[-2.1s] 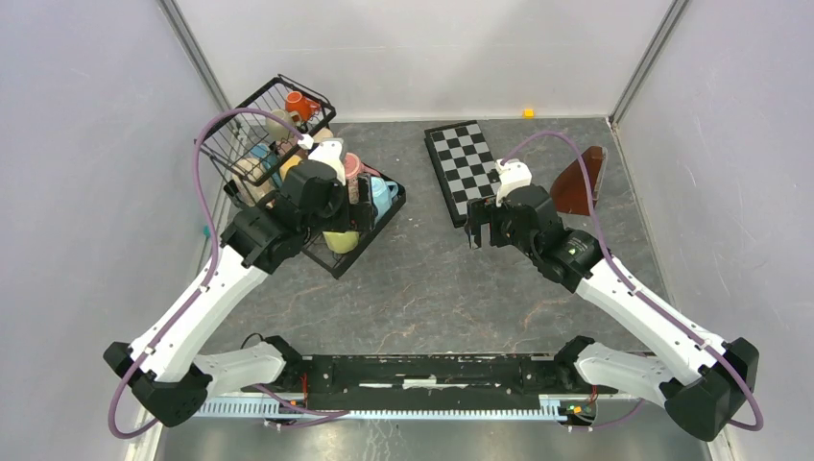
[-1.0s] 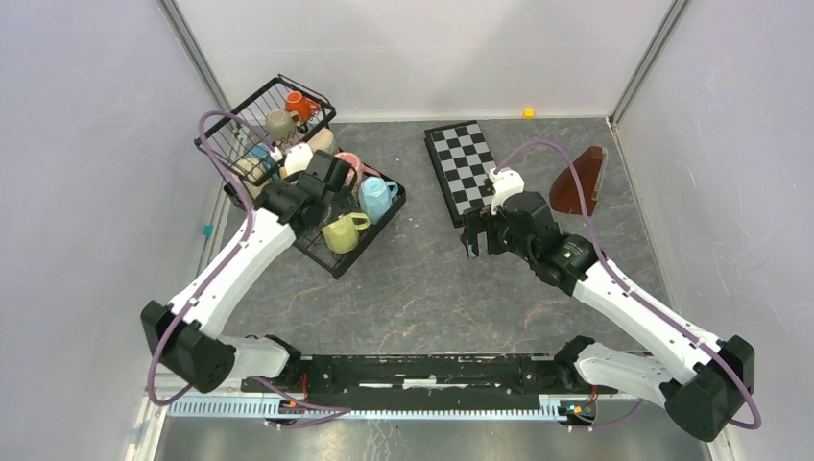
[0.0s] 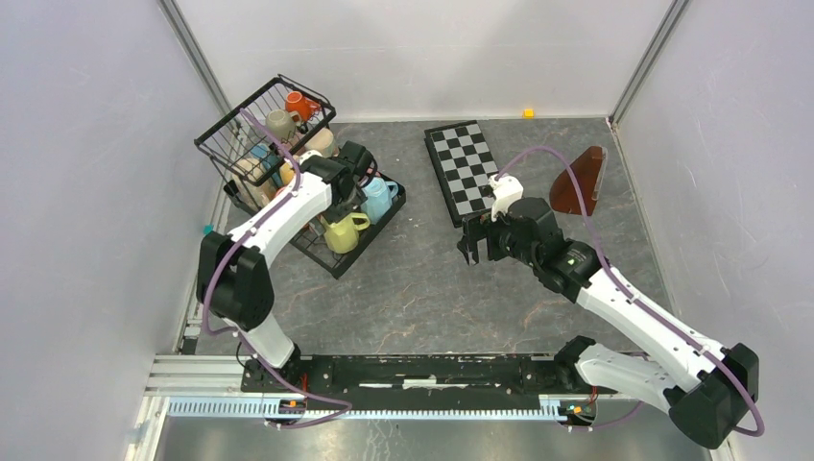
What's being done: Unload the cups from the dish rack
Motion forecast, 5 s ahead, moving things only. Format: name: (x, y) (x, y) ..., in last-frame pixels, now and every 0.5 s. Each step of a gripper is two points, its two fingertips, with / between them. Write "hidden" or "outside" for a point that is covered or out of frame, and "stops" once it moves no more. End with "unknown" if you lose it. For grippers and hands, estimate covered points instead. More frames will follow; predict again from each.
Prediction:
yellow mug: (342, 234) (341, 234) (340, 233) (340, 233) (345, 228) (365, 215) (388, 210) (398, 206) (404, 205) (409, 204) (427, 206)
robot's left gripper: (321, 229)/(347, 207) (322, 232)/(348, 212) (324, 240)/(348, 222) (318, 231)/(346, 216) (322, 223)/(353, 212) (346, 214)/(377, 203) (374, 212)/(399, 191) (387, 214)/(407, 188) (398, 215)/(414, 187) (405, 211)/(419, 183) (389, 200)/(408, 172)
robot's right gripper: (459, 243)/(492, 229) (455, 247)/(486, 232) (453, 252)/(484, 237) (449, 251)/(479, 236) (425, 245)/(450, 232) (408, 236)/(425, 226) (410, 229)/(422, 218) (409, 219)/(416, 209) (410, 212)/(412, 207) (412, 207)/(412, 206) (423, 205)/(423, 204)

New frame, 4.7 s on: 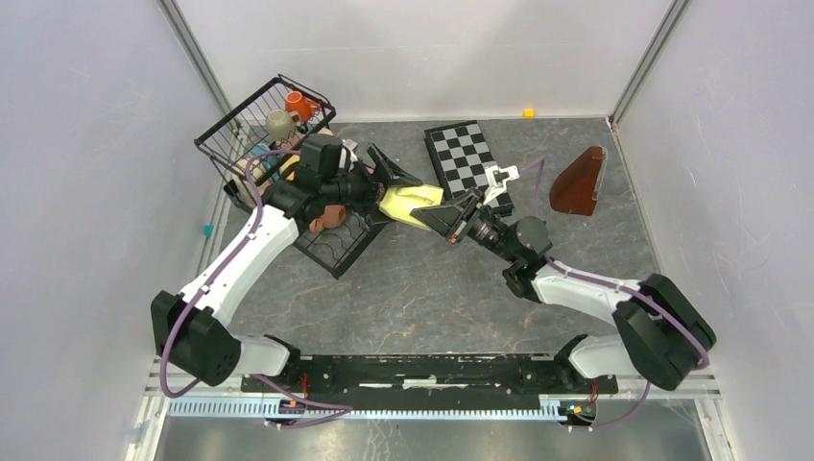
yellow mug: (411, 205) (441, 208) (530, 216) (550, 226) (569, 236) (581, 242) (581, 242) (581, 242) hidden (581, 242) (581, 242)
robot's left gripper: (403, 214)/(419, 184) (377, 187)/(400, 164) (367, 206)/(395, 193) (372, 218)/(402, 210) (372, 222)/(402, 214) (373, 224)/(403, 216) (373, 222)/(403, 214) (360, 213)/(393, 203) (355, 193)/(389, 188) (358, 192)/(391, 189) (356, 199)/(389, 195)
robot's right gripper: (414, 208)/(414, 208) (441, 213)/(442, 212) (523, 222)/(524, 222) (547, 245)/(548, 245) (570, 239)/(571, 239) (565, 228)/(583, 232) (561, 210)/(599, 219) (521, 213)/(559, 213) (498, 226)/(534, 222) (497, 228)/(531, 223) (494, 232)/(528, 227)

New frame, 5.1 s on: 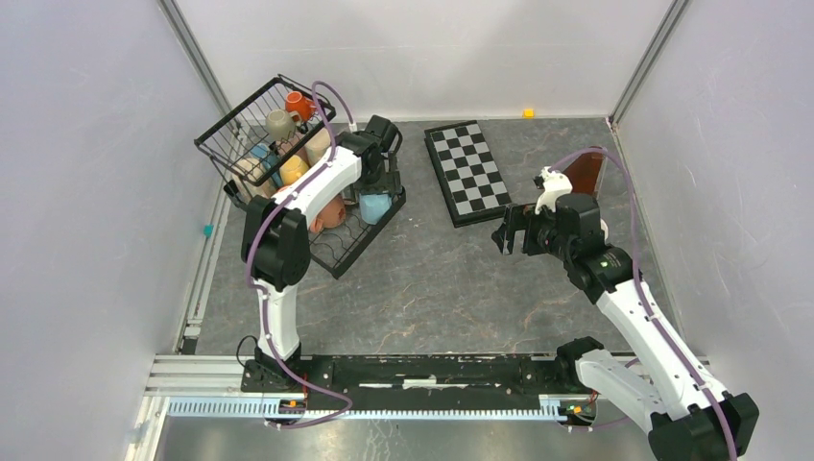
light blue mug: (375, 204) (375, 203) (372, 198) (382, 186) (407, 183) (424, 180) (430, 175) (438, 181) (456, 193) (486, 207) (509, 220)
robot's left gripper: (357, 200)/(389, 196) (360, 201)/(389, 198) (353, 197)/(383, 192) (362, 183)/(393, 177) (386, 183)/(413, 171) (411, 189)/(429, 173) (421, 185)/(432, 169) (423, 188)/(432, 171) (408, 194)/(423, 182) (393, 208)/(414, 201) (385, 218)/(409, 212)
robot's right gripper: (494, 234)/(527, 229) (491, 233)/(524, 227) (478, 226)/(509, 219) (453, 213)/(478, 204) (440, 200)/(456, 190) (436, 193)/(444, 184) (438, 186)/(439, 184) (439, 187)/(439, 187) (453, 194)/(453, 194) (505, 215)/(505, 215) (524, 236)/(525, 236)

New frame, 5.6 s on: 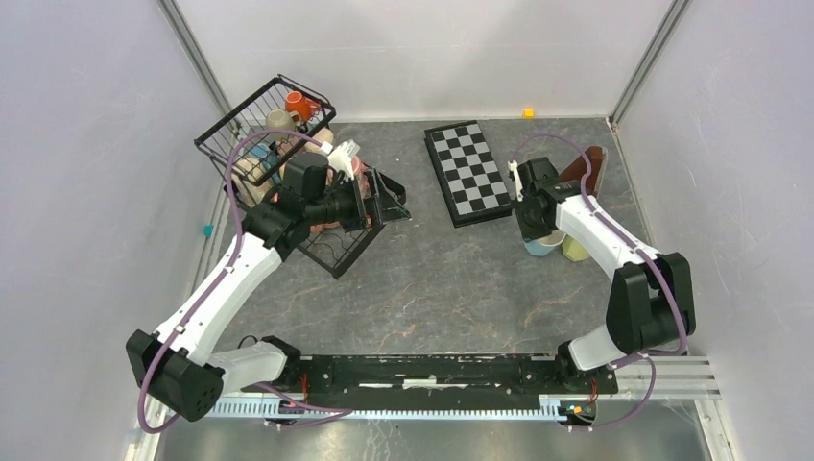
salmon mug with flower print: (327, 209) (327, 209) (327, 209) (327, 209) (327, 209) (327, 210) (329, 214) (335, 216) (336, 216) (337, 213) (349, 207)
robot's left gripper: (384, 221)/(408, 215) (385, 223)/(410, 217) (384, 222)/(410, 215) (364, 215)/(395, 207) (324, 208)/(358, 200) (309, 207)/(341, 196) (318, 216)/(348, 205) (328, 228)/(356, 218) (335, 232)/(343, 228) (336, 234)/(340, 233) (340, 221)/(344, 220)
robot's right gripper: (532, 237)/(532, 237) (522, 235)/(535, 232) (508, 223)/(538, 216) (486, 208)/(522, 197) (473, 220)/(506, 208) (471, 225)/(503, 211) (472, 231)/(503, 218) (471, 234)/(502, 221) (470, 236)/(501, 223) (470, 238)/(500, 225) (463, 231)/(491, 221)

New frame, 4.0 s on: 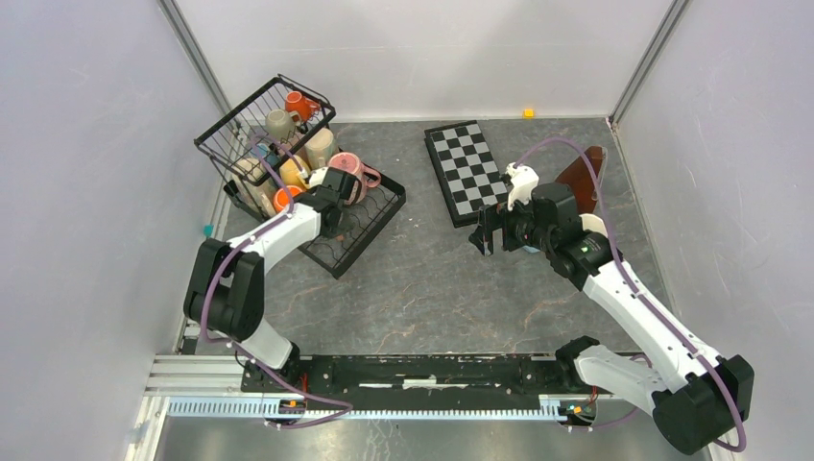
salmon mug with flower print: (336, 216) (337, 213) (352, 206) (388, 198) (423, 199) (440, 203) (446, 204) (463, 203) (490, 215) (502, 237) (499, 238)
robot's left gripper: (335, 232)/(343, 229) (336, 234)/(340, 233) (342, 221)/(346, 220) (394, 216)/(397, 215) (433, 224)/(436, 222) (448, 229)/(450, 228) (451, 231)/(459, 225) (429, 245)/(448, 236) (406, 240)/(432, 235) (395, 243)/(425, 240) (393, 241)/(423, 239)
robot's right gripper: (471, 236)/(501, 224) (470, 238)/(500, 225) (462, 231)/(490, 221) (447, 221)/(467, 214) (445, 213)/(459, 207) (446, 207)/(450, 203) (447, 205)/(447, 205) (457, 194)/(458, 194) (488, 223)/(489, 223) (488, 231)/(490, 230) (487, 233)/(489, 232)

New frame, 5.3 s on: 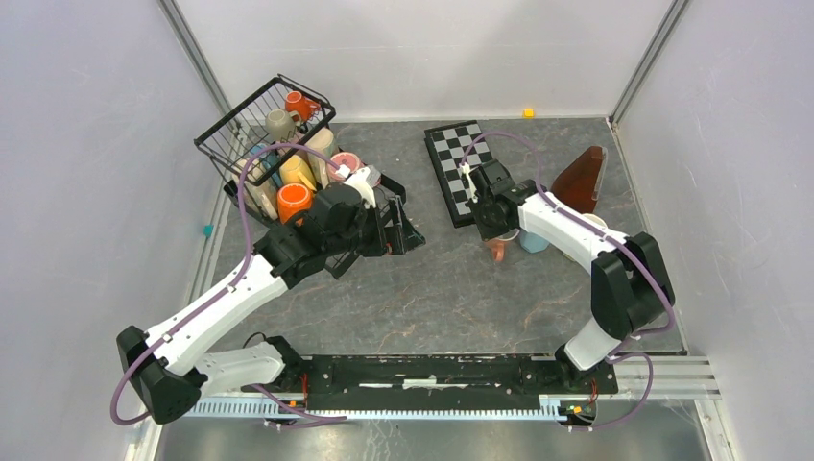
robot's left gripper: (392, 242)/(423, 240) (393, 241)/(424, 239) (391, 240)/(422, 237) (388, 238)/(419, 235) (361, 203)/(398, 192) (367, 179)/(390, 155) (359, 189)/(375, 164) (355, 196)/(368, 172) (345, 203)/(358, 180) (342, 209)/(356, 188) (348, 207)/(363, 189)
robot's right gripper: (487, 236)/(488, 235) (485, 238)/(491, 235) (475, 238)/(494, 229) (465, 225)/(498, 211) (464, 215)/(498, 201) (475, 223)/(508, 208) (475, 233)/(507, 217) (469, 247)/(499, 231) (467, 249)/(496, 233) stops

